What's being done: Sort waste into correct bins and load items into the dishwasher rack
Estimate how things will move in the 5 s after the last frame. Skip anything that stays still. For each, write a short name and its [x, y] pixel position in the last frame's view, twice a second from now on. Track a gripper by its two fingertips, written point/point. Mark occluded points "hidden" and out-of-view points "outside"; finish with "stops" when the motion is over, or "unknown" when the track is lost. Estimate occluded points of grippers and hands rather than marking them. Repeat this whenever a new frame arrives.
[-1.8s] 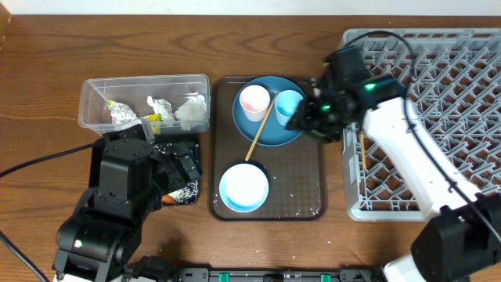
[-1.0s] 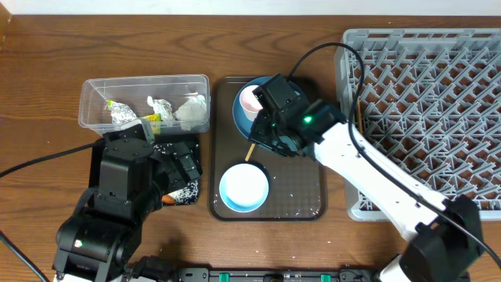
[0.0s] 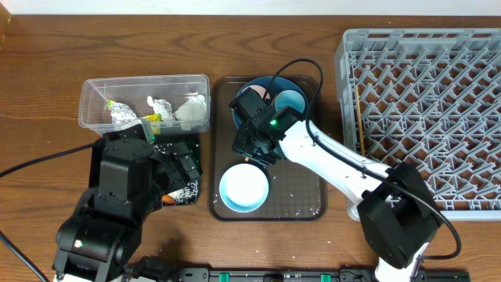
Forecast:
wooden chopstick: [261, 128] [261, 128] [261, 128] [261, 128] [261, 128] [263, 128] [264, 128] [265, 119] [292, 86] [367, 81] [374, 91]
robot's right gripper: [240, 146]/[254, 152] [244, 148]/[256, 153] [248, 147]/[257, 152] [249, 146]/[257, 151] [247, 144]/[256, 149] [251, 146]/[257, 150] [255, 149]/[255, 149] [255, 142]/[255, 142] [300, 125]/[300, 125] [379, 119]/[379, 119] [377, 125]/[377, 125]

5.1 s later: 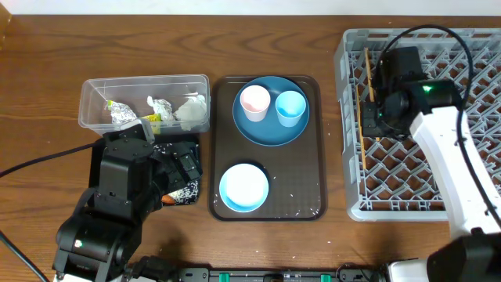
wooden chopstick: [372, 94] [363, 109] [362, 125] stops
robot's left gripper: [154, 160]/[195, 146] [154, 160]/[195, 146] [154, 160]/[195, 146] [154, 160]/[195, 146] [154, 160]/[195, 146] [154, 160]/[195, 146] [154, 160]/[195, 145] [175, 171]/[201, 163] [199, 186]/[219, 180] [220, 196]/[236, 193] [227, 191]/[228, 191]
robot's right gripper: [375, 126]/[375, 126] [369, 135]/[369, 135] [360, 136]/[375, 136] [357, 141]/[369, 141] [339, 130]/[350, 129] [331, 153]/[346, 150] [357, 148]/[377, 146] [356, 153]/[380, 151] [355, 153]/[382, 151] stops

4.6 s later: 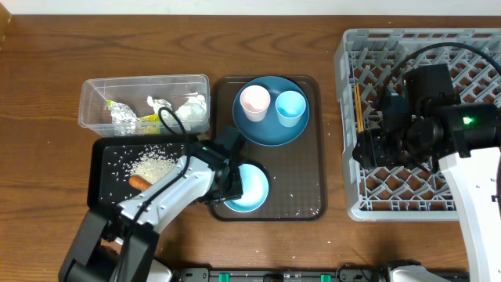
light blue bowl: [243, 187] [249, 184] [255, 182] [260, 179] [260, 179] [261, 178] [274, 151] [330, 85] [427, 27] [467, 26] [427, 52]
robot's left gripper: [221, 197]/[234, 195] [228, 187]/[229, 187] [236, 184]/[237, 184] [237, 185]/[238, 185] [237, 185]/[238, 185] [236, 185]/[239, 184] [234, 168]/[261, 164] [229, 157]/[263, 156] stops
robot's right gripper: [355, 155]/[382, 152] [352, 157]/[378, 155] [310, 163]/[329, 155] [285, 169]/[297, 162] [277, 169]/[284, 165] [280, 163]/[280, 163] [294, 149]/[294, 149] [352, 72]/[352, 72] [462, 24]/[462, 24] [478, 42]/[478, 42] [431, 49]/[431, 49]

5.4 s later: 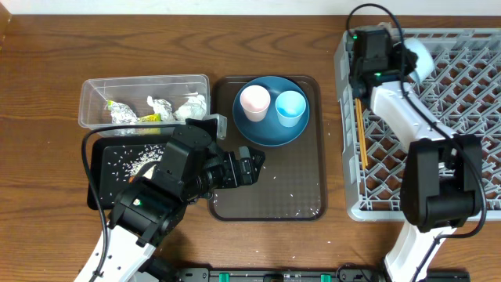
light blue bowl: [417, 60] [406, 75] hidden hidden hidden hidden hidden hidden hidden hidden hidden
pink cup: [254, 103] [254, 103] [254, 103] [254, 103] [254, 103] [254, 103] [254, 103] [255, 103] [257, 104] [266, 106] [276, 108]
robot's left gripper: [229, 158]/[264, 156] [229, 158]/[264, 156] [229, 158]/[264, 156] [229, 158]/[264, 156] [229, 157]/[264, 155] [233, 137]/[260, 132] [235, 98]/[251, 94] [231, 102]/[246, 98] [237, 106]/[244, 104] [239, 105]/[240, 104] [247, 85]/[248, 84]
robot's right gripper: [409, 59]/[413, 56] [371, 63]/[380, 55] [364, 58]/[391, 47] [336, 103]/[377, 93] [334, 115]/[375, 106] stops

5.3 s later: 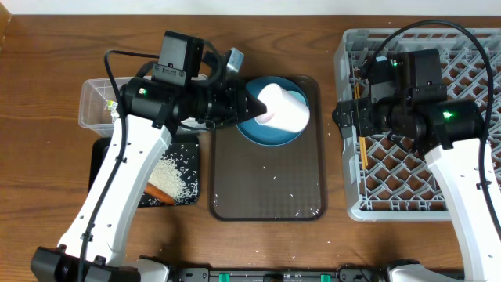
pink cup: [283, 109] [286, 121] [294, 128] [311, 145] [314, 143] [312, 143] [311, 142] [309, 141] [307, 140] [305, 141] [318, 141]
robot's left gripper: [265, 110]/[265, 109] [267, 122]/[267, 121] [276, 128]/[277, 127] [297, 141]/[297, 141] [300, 139]/[300, 139] [300, 139]/[300, 138] [301, 140]/[302, 140] [304, 147]/[305, 147] [298, 147]/[302, 147] [280, 138]/[292, 138] [241, 121]/[264, 119]
robot's right gripper: [334, 115]/[374, 106] [333, 127]/[371, 119] [345, 165]/[370, 138] [340, 172]/[355, 135] [321, 169]/[325, 139] [314, 171]/[316, 145] [313, 167]/[316, 143] [313, 163]/[316, 139] [310, 160]/[315, 138] [311, 154]/[316, 133] [313, 147]/[324, 130]

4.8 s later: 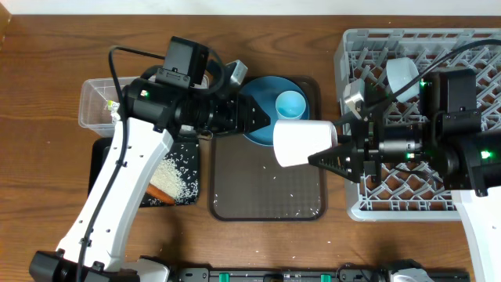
pink cup: [305, 143] [339, 138] [373, 133] [376, 139] [383, 147] [383, 144] [382, 138] [379, 141] [375, 150] stops
robot's left gripper: [251, 123]/[269, 121] [220, 118]/[254, 115] [215, 118]/[253, 114] stops
robot's right gripper: [310, 156]/[315, 135] [349, 135]/[372, 132] [374, 136]/[401, 136] [368, 137]/[393, 138] [378, 145]/[403, 146] [377, 142]/[403, 143] [376, 134]/[401, 135] [372, 141]/[396, 141] [367, 146]/[401, 148] [367, 146]/[410, 148] [371, 131]/[416, 133]

